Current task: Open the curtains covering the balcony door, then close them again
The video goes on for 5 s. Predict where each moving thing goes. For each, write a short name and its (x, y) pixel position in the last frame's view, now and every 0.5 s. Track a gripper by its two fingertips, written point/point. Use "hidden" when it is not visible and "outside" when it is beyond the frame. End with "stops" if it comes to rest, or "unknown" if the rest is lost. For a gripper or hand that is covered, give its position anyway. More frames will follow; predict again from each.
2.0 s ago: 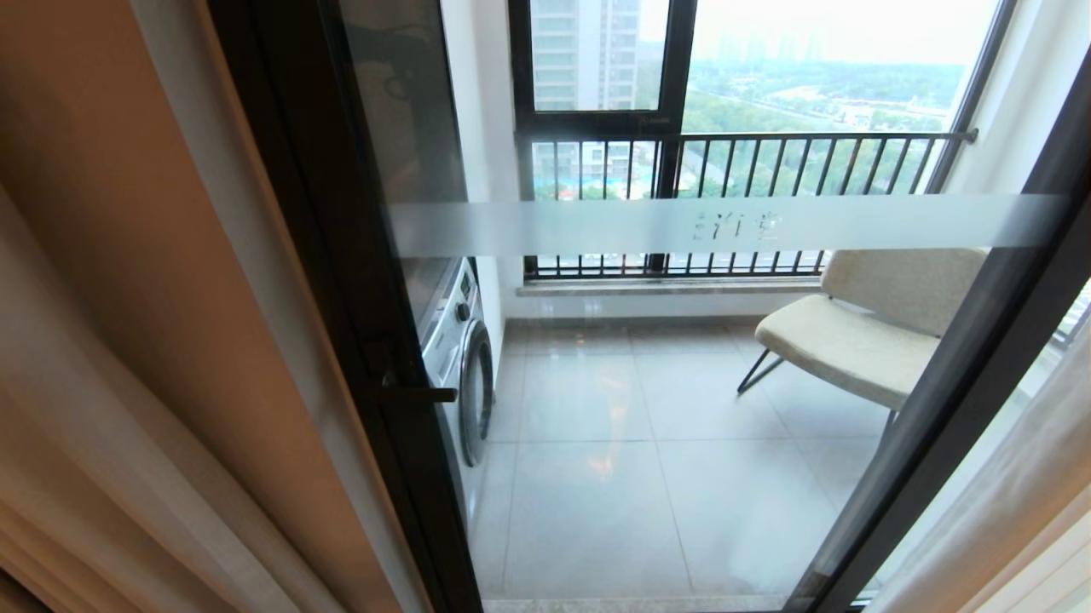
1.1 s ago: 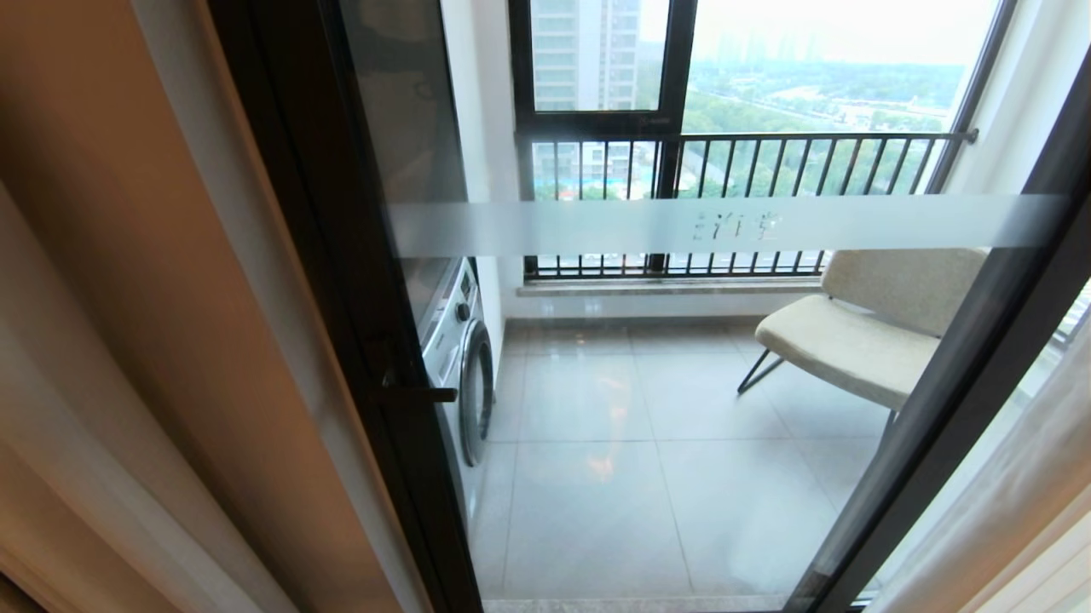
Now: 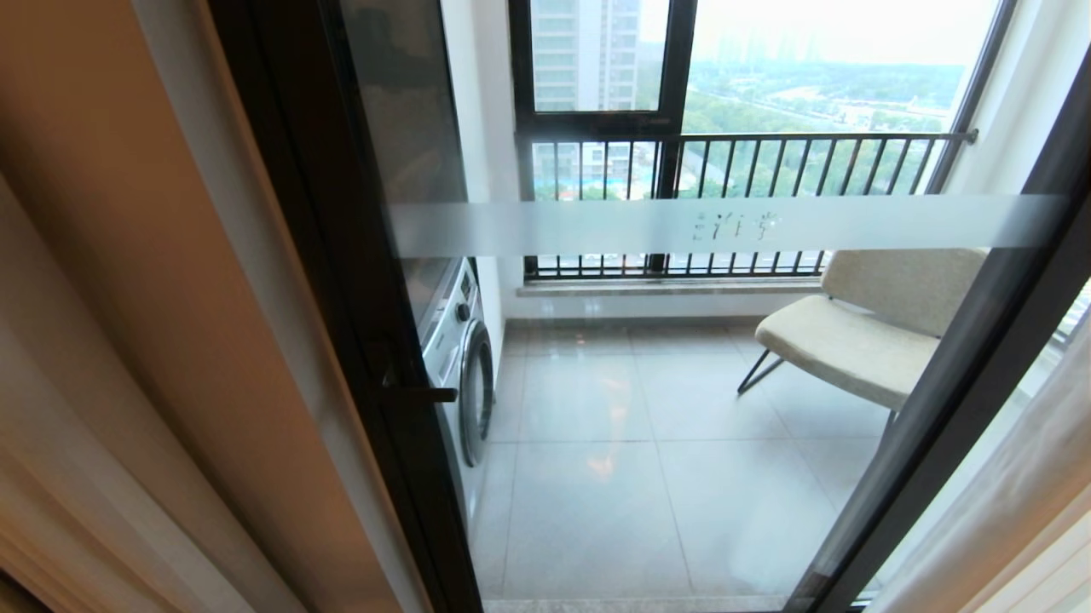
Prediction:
beige curtain: (89, 467) (89, 467) (89, 467) (89, 467) (89, 467) (89, 467) (89, 467) (88, 467) (83, 477) (72, 494) (74, 499)
beige curtain: (1019, 516) (1019, 516) (1019, 516) (1019, 516) (1019, 516) (1019, 516) (1019, 516) (1019, 515) (1012, 500) (996, 449) (984, 422)
left gripper: outside outside (67, 349)/(58, 339) (132, 538)/(123, 528) outside outside outside outside outside outside outside

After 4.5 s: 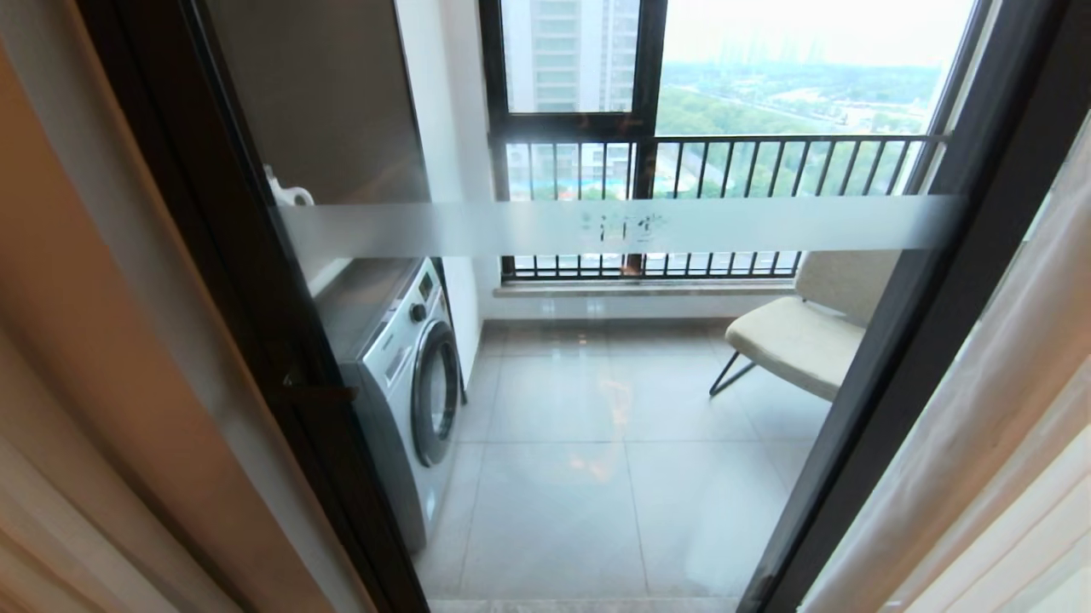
beige curtain: (997, 451) (985, 424) (973, 396) (965, 378) stops
right gripper: outside outside outside outside outside outside outside outside outside (1006, 114)/(1014, 100) (969, 96)/(978, 81)

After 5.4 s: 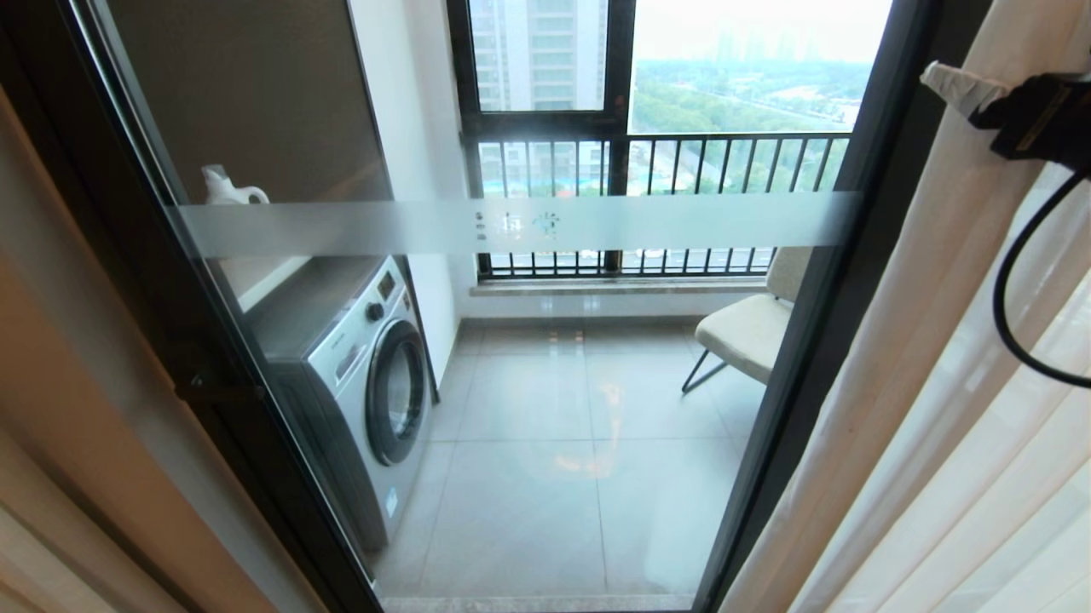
beige curtain: (77, 507) (77, 507) (77, 507) (77, 507) (77, 507) (77, 507) (77, 507) (75, 510) (68, 522) (49, 558) (38, 576)
beige curtain: (963, 375) (954, 366) (949, 361) (954, 361) (959, 362) (963, 364) (966, 364) (963, 363) (954, 358) (942, 357) (950, 363)
right gripper: (922, 78)/(932, 65) (923, 74)/(933, 61) (960, 65)/(968, 51) (978, 59)/(988, 43) (992, 54)/(1001, 38) (1001, 53)/(1011, 37) (1006, 54)/(1016, 40) (999, 59)/(1009, 45) (984, 70)/(994, 54) (995, 74)/(1005, 60) (1021, 73)/(1031, 60)

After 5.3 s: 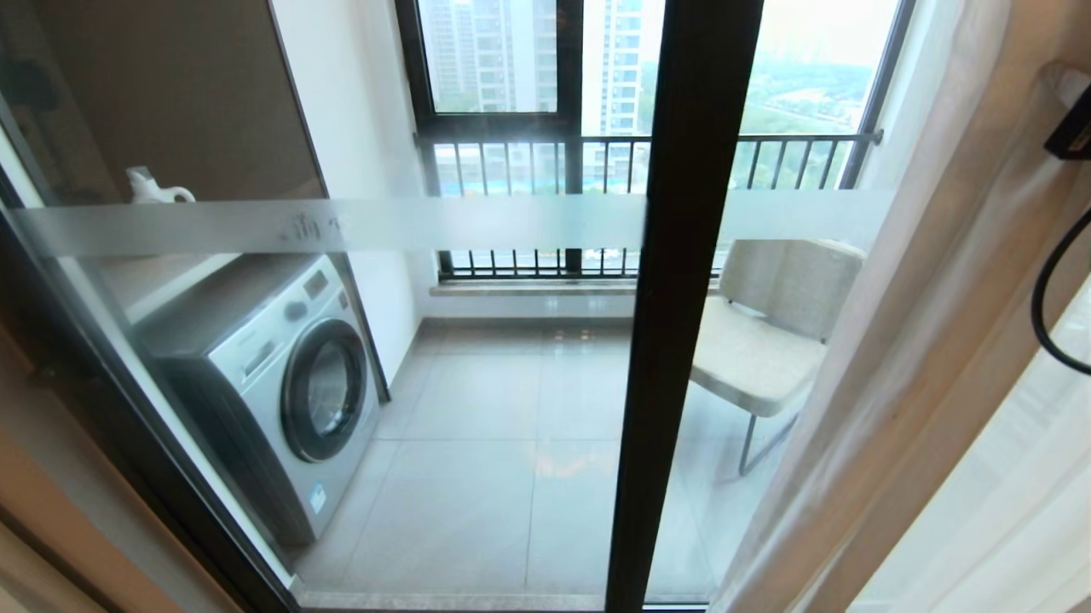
beige curtain: (32, 582) (22, 592) (14, 601) (9, 606) hidden hidden hidden hidden hidden hidden hidden
beige curtain: (958, 366) (964, 369) (968, 372) (973, 376) (977, 380) (978, 383) (980, 385) (975, 378) (969, 369) (973, 373) (986, 409)
right gripper: (1040, 75)/(1050, 61) (1061, 78)/(1071, 65) (1073, 80)/(1083, 68) (1081, 82)/(1089, 70) outside outside outside outside outside outside outside

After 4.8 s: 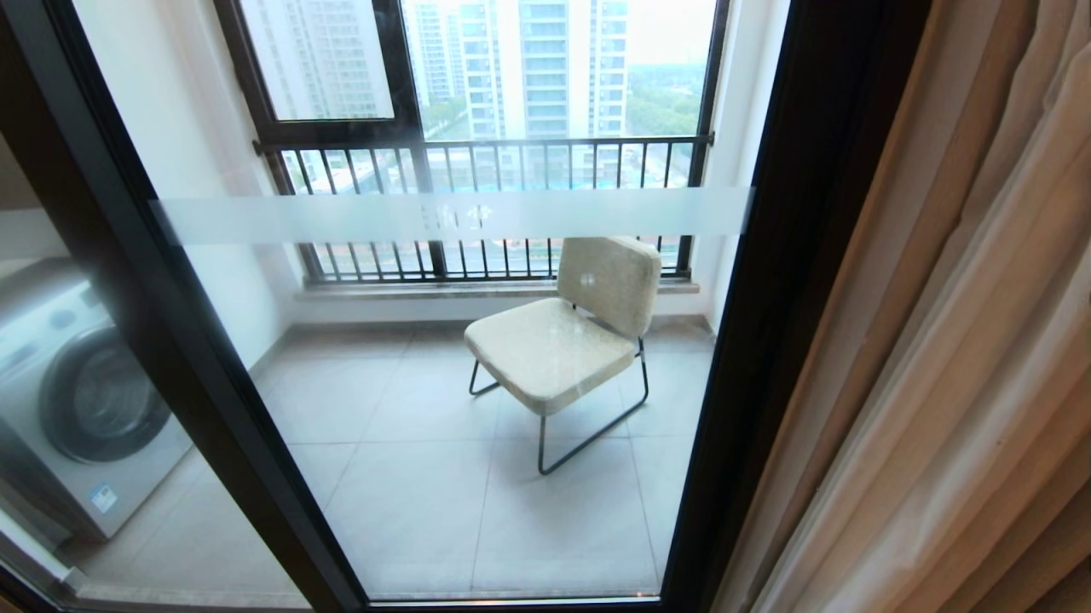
beige curtain: (979, 378) (998, 456) (1009, 495) (1009, 486) (1002, 454) (995, 422) (994, 419) (989, 410) (987, 403) stops

